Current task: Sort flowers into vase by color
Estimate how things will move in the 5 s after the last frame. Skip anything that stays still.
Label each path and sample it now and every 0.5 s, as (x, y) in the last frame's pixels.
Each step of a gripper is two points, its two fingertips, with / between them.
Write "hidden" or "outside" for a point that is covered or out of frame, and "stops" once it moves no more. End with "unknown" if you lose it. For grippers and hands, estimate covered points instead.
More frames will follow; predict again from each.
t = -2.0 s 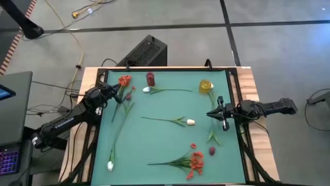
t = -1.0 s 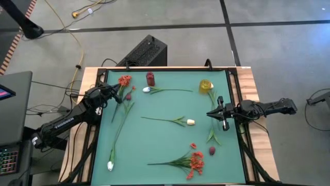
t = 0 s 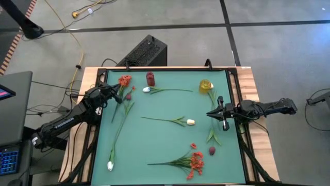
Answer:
cream tulip: (214, 105) (214, 105) (214, 105) (214, 105) (214, 105) (214, 105) (214, 105) (215, 102) (219, 92) (220, 79) (214, 63)
robot's left gripper: (121, 85)/(121, 85) (121, 82)/(121, 82) (117, 74)/(117, 74) (123, 71)/(125, 72) (127, 74)/(129, 76) (128, 76)/(130, 78) stops
robot's right gripper: (207, 115)/(207, 114) (211, 109)/(211, 107) (212, 91)/(212, 90) (211, 93)/(212, 92) (214, 106)/(219, 103) (213, 106)/(218, 103) (213, 106)/(218, 104) (216, 106)/(216, 106) (219, 100)/(219, 100) (217, 80)/(217, 80) (212, 65)/(212, 65)

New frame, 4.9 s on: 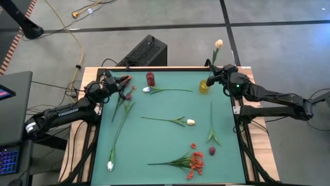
cream tulip: (214, 63) (210, 60) (208, 61) (208, 66) (206, 68) (203, 70) stops
robot's left gripper: (129, 77)/(130, 78) (129, 77)/(130, 79) (129, 77)/(130, 79) (129, 77)/(130, 79) (129, 77)/(130, 79) (129, 77)/(130, 79) (131, 79)/(132, 81) (136, 96)/(136, 99) (144, 107)/(144, 112) (159, 116)/(158, 122) (167, 117)/(166, 123)
robot's right gripper: (212, 66)/(212, 66) (209, 62)/(209, 62) (208, 63)/(209, 63) (208, 68)/(208, 68) (205, 72)/(207, 72) (202, 84)/(206, 82) (195, 103)/(197, 100) (189, 114)/(190, 110) (190, 121)/(192, 118) (192, 124)/(193, 120) (192, 124)/(194, 120)

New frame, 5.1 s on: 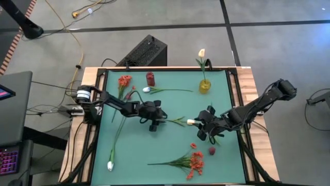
cream tulip: (169, 121) (169, 121) (169, 122) (177, 114) (182, 105) (181, 107) (180, 107) (180, 107) (186, 103) (194, 97) (214, 79)
robot's left gripper: (167, 116)/(166, 122) (163, 118)/(162, 123) (163, 120)/(163, 120) (170, 114)/(170, 114) (173, 105)/(173, 105) (170, 111)/(170, 111) (170, 109)/(170, 109) (170, 108)/(170, 108) (171, 107)/(171, 109) (171, 97)/(170, 103) (171, 97)/(171, 103)
robot's right gripper: (193, 124)/(194, 120) (192, 123)/(194, 119) (193, 129)/(195, 125) (190, 146)/(190, 141) (187, 136)/(189, 131) (174, 119)/(175, 113) (171, 112)/(173, 103) (171, 109)/(172, 105) (171, 107)/(171, 107) (189, 100)/(189, 99) (209, 81)/(209, 81)

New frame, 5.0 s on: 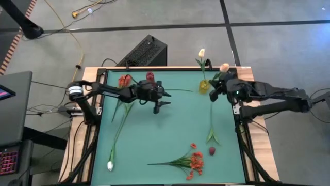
cream tulip: (214, 79) (218, 72) (213, 69) (210, 70) (202, 75) (199, 79) stops
robot's left gripper: (171, 97)/(171, 103) (168, 93)/(168, 99) (167, 93)/(168, 99) (166, 94)/(167, 100) (165, 96)/(166, 101) (164, 97)/(164, 103) (164, 102)/(163, 108) (152, 105)/(152, 111) (145, 102)/(146, 109) stops
robot's right gripper: (209, 81)/(209, 81) (214, 75)/(214, 74) (209, 73)/(210, 72) (209, 72)/(210, 71) (209, 79)/(212, 78) (205, 89)/(210, 86) (204, 109)/(208, 104) (207, 123)/(207, 116) (197, 126)/(194, 120) (168, 112)/(168, 106) (163, 94)/(164, 88)

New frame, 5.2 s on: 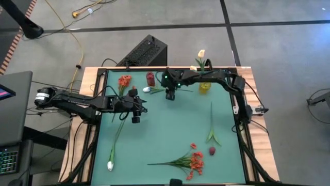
white tulip: (167, 90) (167, 90) (168, 91) (168, 95) (170, 109) (176, 118) (178, 119) (178, 119) (178, 118) (177, 116) (194, 95)
robot's right gripper: (166, 92)/(167, 87) (176, 90)/(177, 86) (180, 92)/(180, 90) (180, 96)/(180, 96) (184, 108)/(184, 107) (190, 119)/(190, 117) (180, 121)/(180, 114) (173, 121)/(174, 115) (176, 121)/(177, 117) (174, 123)/(174, 122) (185, 99)/(185, 99)

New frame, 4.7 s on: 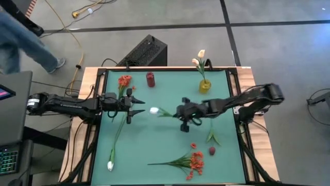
white tulip: (176, 115) (210, 78) (217, 65) (214, 66) stops
robot's left gripper: (145, 103)/(145, 110) (145, 103)/(145, 110) (145, 102)/(145, 109) (145, 103)/(145, 110) (145, 103)/(145, 110) (145, 103)/(145, 110) (145, 106)/(145, 112) (131, 114)/(132, 119) (114, 126)/(118, 130) (113, 132)/(117, 136) (112, 135)/(116, 140)
robot's right gripper: (173, 116)/(173, 116) (206, 78)/(206, 78) (216, 64)/(216, 64) (213, 63)/(213, 63) (210, 66)/(212, 64) (204, 73)/(210, 69) (201, 86)/(206, 80) (189, 109)/(191, 101) (180, 123)/(180, 115) stops

